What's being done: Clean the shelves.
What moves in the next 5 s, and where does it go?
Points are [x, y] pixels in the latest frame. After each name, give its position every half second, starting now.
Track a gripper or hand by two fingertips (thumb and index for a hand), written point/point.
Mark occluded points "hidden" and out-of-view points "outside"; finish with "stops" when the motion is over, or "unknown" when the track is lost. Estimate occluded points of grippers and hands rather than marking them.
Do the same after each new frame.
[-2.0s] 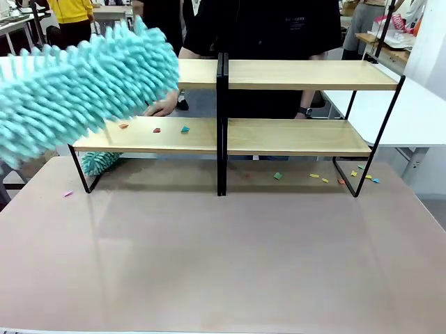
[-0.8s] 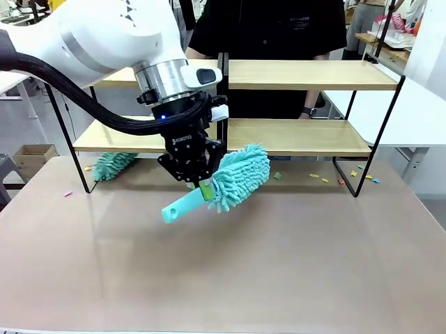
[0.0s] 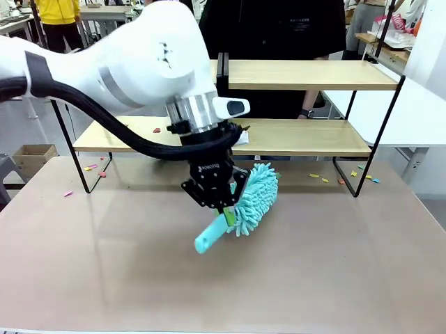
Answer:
turquoise microfiber duster: [242, 205] [252, 207] [241, 195] [244, 186] [256, 185] [275, 185] [305, 189] [331, 193] [343, 192] [348, 194] [327, 207]
turquoise microfiber duster: hidden hidden hidden hidden hidden [203, 150] [203, 150] hidden hidden hidden [106, 111]
orange paper scrap: [123, 126] hidden hidden [123, 126] [123, 126] [123, 126] hidden hidden hidden hidden [102, 174]
red paper scrap: [157, 130] hidden hidden hidden [157, 130] [157, 130] hidden hidden hidden hidden [109, 168]
green paper scrap: [277, 176] [277, 176] [277, 176] [277, 176] hidden hidden hidden hidden hidden hidden [358, 195]
yellow paper scrap: [325, 180] [325, 180] [325, 180] [325, 180] [325, 180] [325, 180] [325, 180] hidden hidden hidden [349, 191]
orange paper scrap: [341, 182] [341, 182] [341, 182] [341, 182] [341, 182] [341, 182] [341, 182] hidden hidden hidden [364, 184]
hand on the left: outside outside outside outside outside outside outside [197, 61]/[188, 62] [191, 64]/[181, 65] [183, 68]/[172, 68] [167, 73]/[156, 73]
robot's left gripper: [232, 224]/[227, 225] [249, 228]/[244, 228] [241, 215]/[237, 216] [245, 206]/[240, 207] [256, 206]/[251, 207] [275, 207]/[271, 207] [309, 211]/[304, 211] [336, 222]/[331, 222] [357, 216]/[351, 216] [354, 207]/[348, 207] [322, 218]/[317, 218]

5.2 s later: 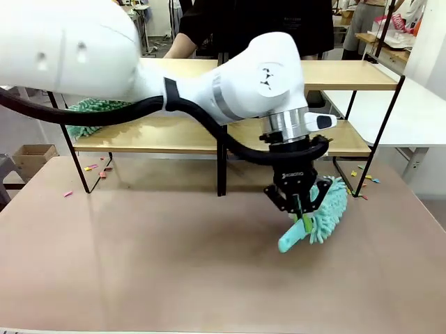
turquoise microfiber duster: [319, 212] [307, 238] [247, 214] [192, 177] [109, 124] [76, 144] [69, 125] [45, 70] [38, 54] [33, 45] [35, 48]
turquoise microfiber duster: [106, 111] [96, 113] [111, 93] [183, 102] hidden hidden hidden hidden hidden hidden [212, 152]
hand on the left: [160, 75]/[150, 75] [160, 78]/[150, 79] outside [208, 95]/[201, 93] [214, 133]/[208, 136] [205, 136]/[199, 139] [203, 138]/[196, 141] [206, 136]/[199, 140] [216, 132]/[210, 135] [219, 128]/[213, 132] [212, 127]/[205, 131]
hand on the right: outside outside [290, 126]/[294, 133] [295, 127]/[300, 134] [294, 131]/[299, 137] [288, 138]/[292, 145] [290, 147]/[293, 156] [290, 134]/[294, 141] [292, 130]/[296, 136] [291, 126]/[295, 133] [282, 126]/[286, 133]
robot's left gripper: [308, 230]/[302, 230] [276, 251]/[271, 251] [206, 236]/[202, 236] [160, 222]/[156, 222] [86, 165]/[83, 168] [52, 185]/[50, 188] [44, 186]/[43, 188] outside outside outside outside

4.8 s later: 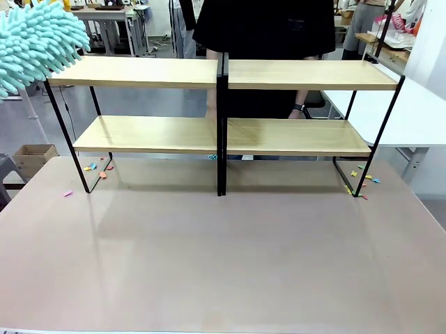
turquoise microfiber duster: [33, 45] [38, 52] [64, 160] [83, 224] [91, 225] [98, 228] [100, 238] [103, 251] [104, 256] stops
hand on the right: [286, 126]/[291, 133] [275, 127]/[279, 134] [275, 126]/[280, 133] [276, 126]/[280, 133] [277, 126]/[281, 133] [276, 126]/[280, 133] [268, 125]/[272, 132] [265, 125]/[269, 132] stops
robot's left gripper: outside outside outside outside outside [12, 231]/[16, 232] [7, 220]/[24, 225] [13, 221]/[25, 224] outside outside outside
robot's right gripper: outside outside [368, 101]/[373, 86] [339, 158]/[330, 132] [345, 148]/[338, 121] stops

